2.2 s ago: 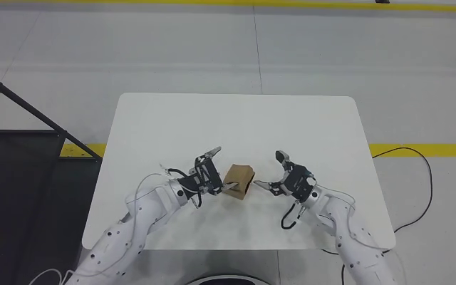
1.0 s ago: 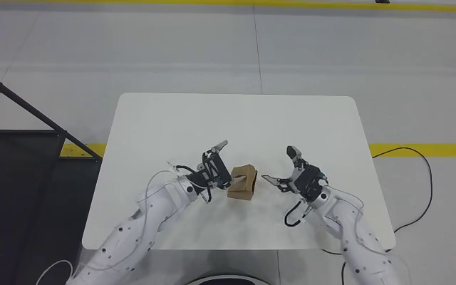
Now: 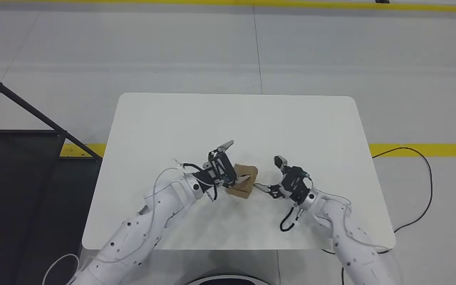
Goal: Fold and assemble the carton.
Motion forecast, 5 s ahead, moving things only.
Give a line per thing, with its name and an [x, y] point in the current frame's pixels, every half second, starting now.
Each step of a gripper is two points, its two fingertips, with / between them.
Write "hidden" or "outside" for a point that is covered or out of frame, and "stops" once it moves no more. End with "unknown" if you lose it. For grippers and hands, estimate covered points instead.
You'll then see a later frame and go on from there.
robot's left gripper: [229, 138]/[250, 179] [229, 141]/[249, 181] [229, 141]/[249, 181] [228, 141]/[249, 181] [224, 141]/[245, 180] [222, 141]/[244, 180] [218, 139]/[241, 178] [212, 141]/[235, 179] [211, 143]/[234, 181] [212, 143]/[236, 181] [215, 143]/[238, 182]

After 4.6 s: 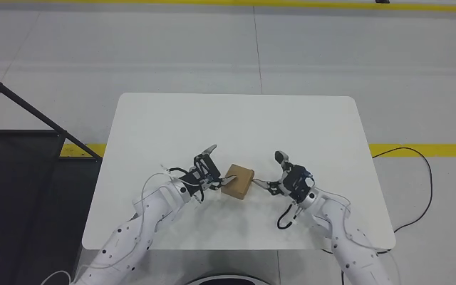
robot's left gripper: [212, 143]/[236, 180] [215, 144]/[238, 182] [218, 142]/[241, 181] [223, 143]/[244, 183] stops
robot's right gripper: [252, 182]/[278, 151] [248, 184]/[272, 152] [249, 184]/[274, 152] [249, 185]/[274, 153] [250, 185]/[275, 152] [250, 185]/[275, 153] [248, 190]/[273, 155] [240, 195]/[265, 158] stops

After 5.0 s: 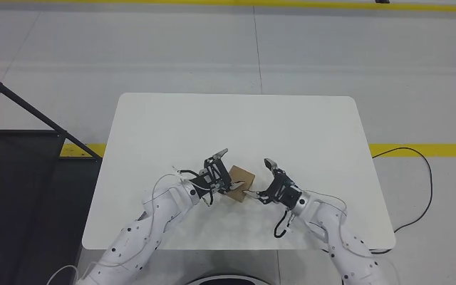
brown cardboard carton: [239, 183] [239, 182] [239, 181] [239, 181] [239, 181] [239, 181] [234, 182] [228, 185] [218, 193] [212, 199] [211, 199]
robot's left gripper: [224, 146]/[244, 185] [221, 144]/[243, 183] [207, 142]/[234, 179] [199, 145]/[228, 182] [204, 152]/[228, 193] [192, 147]/[222, 185] [186, 146]/[217, 182] [182, 146]/[214, 180] [181, 146]/[213, 180] [171, 142]/[206, 173] [167, 141]/[203, 171]
robot's right gripper: [243, 194]/[266, 159] [246, 188]/[272, 154] [247, 183]/[274, 152] [249, 182]/[277, 151] [250, 197]/[272, 161] [250, 199]/[272, 165] [235, 201]/[255, 165] [228, 212]/[244, 171] [228, 229]/[237, 184] [232, 224]/[242, 179] [222, 224]/[229, 179]

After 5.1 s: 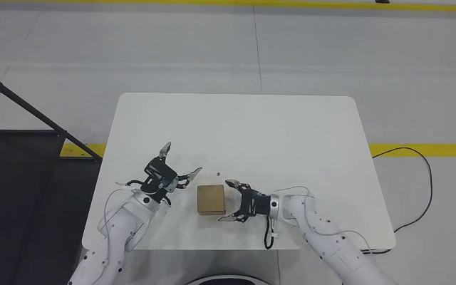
brown cardboard carton: [211, 199] [211, 199] [210, 199] [210, 195] [227, 179] [233, 171] [251, 137] [302, 79] [325, 29] [335, 0] hidden
robot's left gripper: [167, 141]/[203, 171] [166, 141]/[203, 171] [166, 141]/[202, 171] [163, 141]/[200, 170] [162, 142]/[200, 170] [151, 141]/[190, 168] stops
robot's right gripper: [220, 223]/[227, 179] [215, 224]/[220, 181] [212, 223]/[216, 182] [212, 213]/[215, 182] [230, 196]/[237, 165] [231, 196]/[238, 164] [245, 156]/[259, 126] [296, 103]/[312, 72] [340, 31]/[352, 3] outside outside

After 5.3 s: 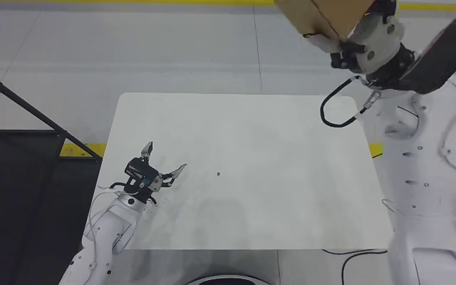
brown cardboard carton: [328, 0] [329, 18] [343, 22] [386, 5] [396, 2] [326, 39] [270, 108] [246, 168] [238, 177] [238, 175] [240, 173]
robot's right gripper: [309, 34]/outside [302, 70]/[356, 2] [312, 72]/[368, 3] [385, 24]/outside [406, 10]/outside [323, 68]/[337, 10] [271, 134]/[280, 94] [248, 189]/[251, 159] [239, 194]/[243, 166] [239, 194]/[243, 163] [250, 183]/[260, 144]

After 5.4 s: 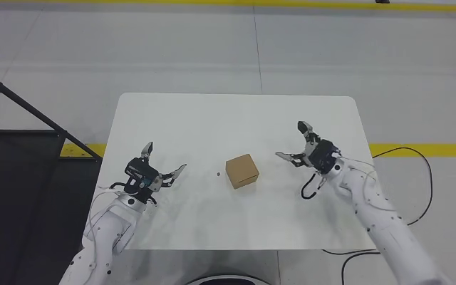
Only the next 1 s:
robot's right gripper: [275, 155]/[301, 121] [303, 143]/[341, 120] [309, 140]/[350, 119]

